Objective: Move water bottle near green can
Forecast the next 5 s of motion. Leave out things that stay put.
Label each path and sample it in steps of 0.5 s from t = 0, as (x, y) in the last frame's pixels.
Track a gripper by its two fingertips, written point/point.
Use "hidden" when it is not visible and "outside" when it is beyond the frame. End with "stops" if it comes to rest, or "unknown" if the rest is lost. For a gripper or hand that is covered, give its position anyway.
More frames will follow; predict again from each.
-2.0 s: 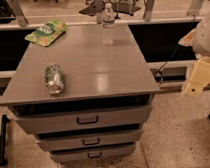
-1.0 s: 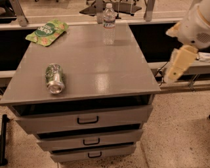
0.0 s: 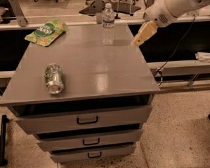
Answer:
clear water bottle: (108, 25) (108, 25) (108, 25) (108, 25) (108, 25) (108, 25) (108, 25) (109, 23) (109, 21) (105, 23) (91, 30)
robot gripper: (133, 46)/(134, 40) (129, 45)/(130, 39) (119, 41)/(121, 36) (111, 38)/(113, 33) (104, 36)/(107, 31) (101, 35)/(105, 28) (100, 32)/(105, 25) (102, 29)/(106, 24) (103, 27)/(106, 22) (99, 29)/(102, 25) (84, 37)/(88, 31)

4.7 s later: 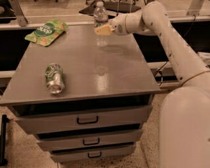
clear water bottle: (101, 25) (86, 33) (72, 40) (63, 46) (62, 48) (63, 51) (65, 54) (71, 52) (72, 51) (72, 50) (69, 51)
green soda can: (54, 79) (54, 79) (53, 79) (51, 80) (50, 80) (51, 80) (54, 79) (52, 80) stops
robot gripper: (95, 31)/(98, 27) (79, 40)/(83, 34) (65, 48)/(69, 41) (56, 54)/(60, 47) (55, 56)/(59, 49) (56, 60)/(60, 49) (60, 68)/(61, 47) (63, 67)/(64, 45) (64, 65)/(66, 43) (63, 62)/(65, 40) (61, 61)/(62, 39)

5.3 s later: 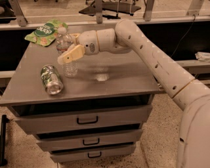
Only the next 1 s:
robot gripper: (59, 61)/(59, 38) (62, 58)/(63, 36) (67, 54)/(70, 30)

